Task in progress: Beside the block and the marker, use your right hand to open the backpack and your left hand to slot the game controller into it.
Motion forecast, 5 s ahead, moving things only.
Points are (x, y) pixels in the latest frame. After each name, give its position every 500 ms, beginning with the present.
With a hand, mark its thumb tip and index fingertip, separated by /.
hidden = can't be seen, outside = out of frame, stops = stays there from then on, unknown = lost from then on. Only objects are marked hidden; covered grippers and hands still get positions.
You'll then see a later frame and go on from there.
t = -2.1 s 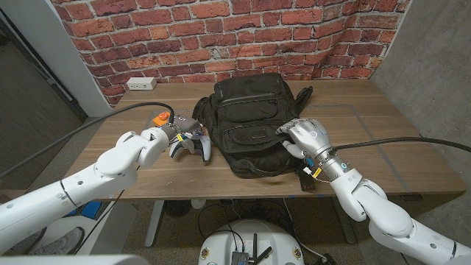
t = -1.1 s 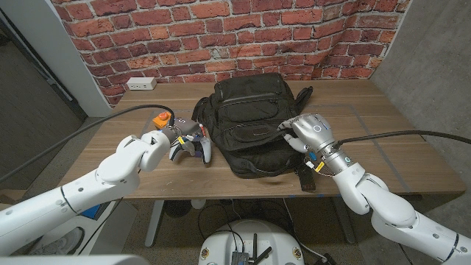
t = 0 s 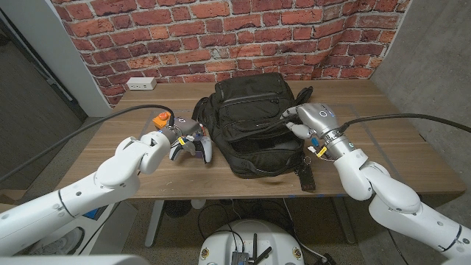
white and black game controller: (191, 146) (191, 146) (193, 147) (195, 147) (197, 146) (197, 146) (198, 147) (200, 146) (204, 143) (208, 141) (212, 140)
left robot hand: (194, 155)/(205, 138) (194, 155)/(205, 138) (195, 155)/(206, 139) (197, 155)/(208, 139) (199, 155)/(210, 138) (200, 155)/(210, 138) (201, 155)/(211, 139) (203, 154)/(213, 137) (206, 151)/(217, 135) (210, 148)/(221, 131) (213, 147)/(224, 130)
right robot hand: (286, 124)/(281, 118) (287, 118)/(282, 112) (287, 109)/(283, 105) (286, 103)/(283, 97) (285, 97)/(283, 90) (281, 93)/(279, 85) (278, 87)/(277, 80) (276, 84)/(276, 76) (275, 79)/(277, 71) (276, 74)/(278, 66) (277, 71)/(279, 62)

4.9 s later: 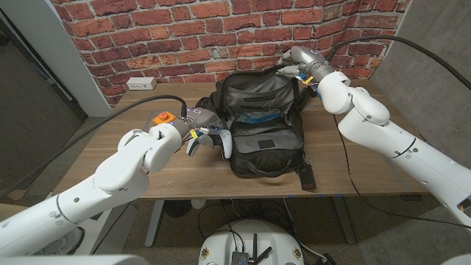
white and black game controller: (210, 140) (217, 140) (223, 140) (228, 138) (234, 137) (239, 135) (245, 133) (250, 131) (255, 129) (259, 127) (261, 127)
left robot hand: (212, 146)/(223, 130) (218, 147)/(229, 129) (225, 147)/(235, 128) (231, 147)/(241, 127) (236, 146)/(247, 125) (241, 144)/(252, 123) (247, 141)/(257, 121) (252, 139)/(262, 119) (256, 138)/(266, 117) (261, 136)/(270, 115) (264, 135)/(272, 115)

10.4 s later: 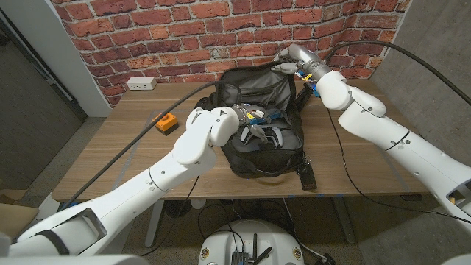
left robot hand: (266, 141)/(272, 118) (263, 139)/(268, 117) (260, 138)/(264, 117) (257, 136)/(261, 118) (254, 133)/(258, 117) (249, 129)/(254, 115) (239, 123)/(245, 112) (229, 118)/(237, 109) (220, 119)/(227, 110) (211, 120)/(217, 111) (203, 120)/(208, 112)

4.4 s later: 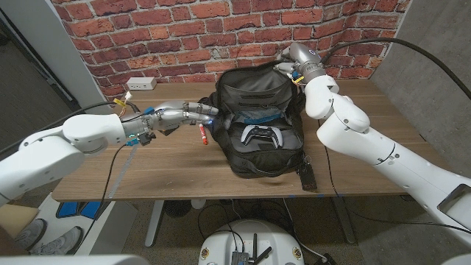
left robot hand: (212, 120)/(218, 111) (203, 120)/(209, 112) (197, 120)/(203, 113) (193, 118)/(197, 110) (190, 115)/(194, 107) (190, 111)/(192, 103) (190, 110)/(190, 101) (188, 108)/(188, 100) (186, 106)/(185, 99) stops
right robot hand: (274, 67)/(277, 58) (274, 70)/(277, 61) (273, 75)/(275, 67) (273, 80)/(275, 72) (275, 85)/(276, 78) (277, 92)/(277, 86) (278, 101)/(277, 96) (281, 111)/(279, 106) (283, 120)/(280, 115) (284, 128)/(281, 122) (286, 134)/(282, 127)

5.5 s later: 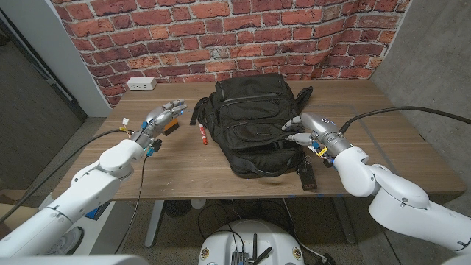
right robot hand: (287, 138)/(283, 128) (286, 141)/(280, 126) (285, 144)/(280, 125) (286, 146)/(280, 125) (289, 147)/(284, 125) (293, 144)/(288, 122) (295, 133)/(296, 113) (296, 121)/(299, 104) (296, 110)/(301, 96) (297, 100)/(303, 88) (298, 95)/(305, 85)

